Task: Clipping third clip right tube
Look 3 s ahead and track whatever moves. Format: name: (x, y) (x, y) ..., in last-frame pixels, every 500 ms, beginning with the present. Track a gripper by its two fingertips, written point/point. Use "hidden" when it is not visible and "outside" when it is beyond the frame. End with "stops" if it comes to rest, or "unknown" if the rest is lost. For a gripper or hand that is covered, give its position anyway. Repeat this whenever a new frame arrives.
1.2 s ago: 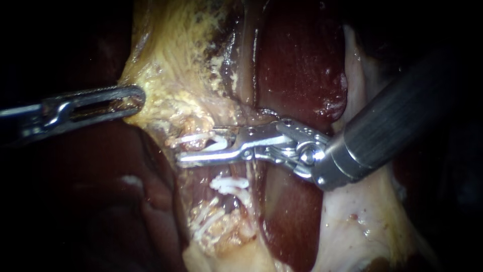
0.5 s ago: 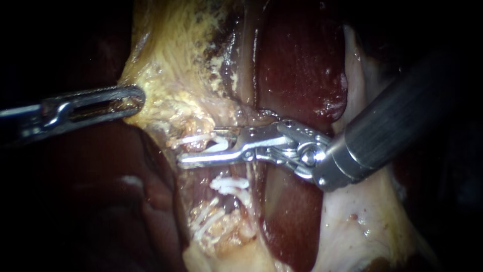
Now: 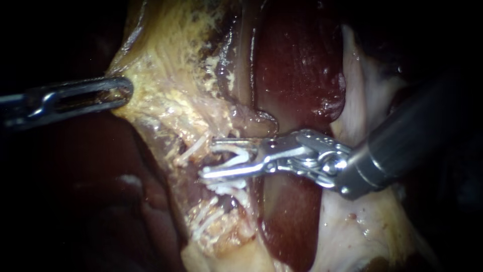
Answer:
white surgical clip: (229, 157) (230, 163) (232, 170) (231, 175) (229, 178) (226, 171) (222, 179)
left gripper: (133, 86)/(130, 94) (130, 84)/(127, 92) (127, 82)/(124, 90) stops
right gripper: (201, 175)/(211, 144) (203, 182)/(212, 151) (206, 190)/(213, 159) (205, 194)/(210, 164) (203, 196)/(204, 168) (198, 187)/(199, 162) (191, 175)/(192, 162)

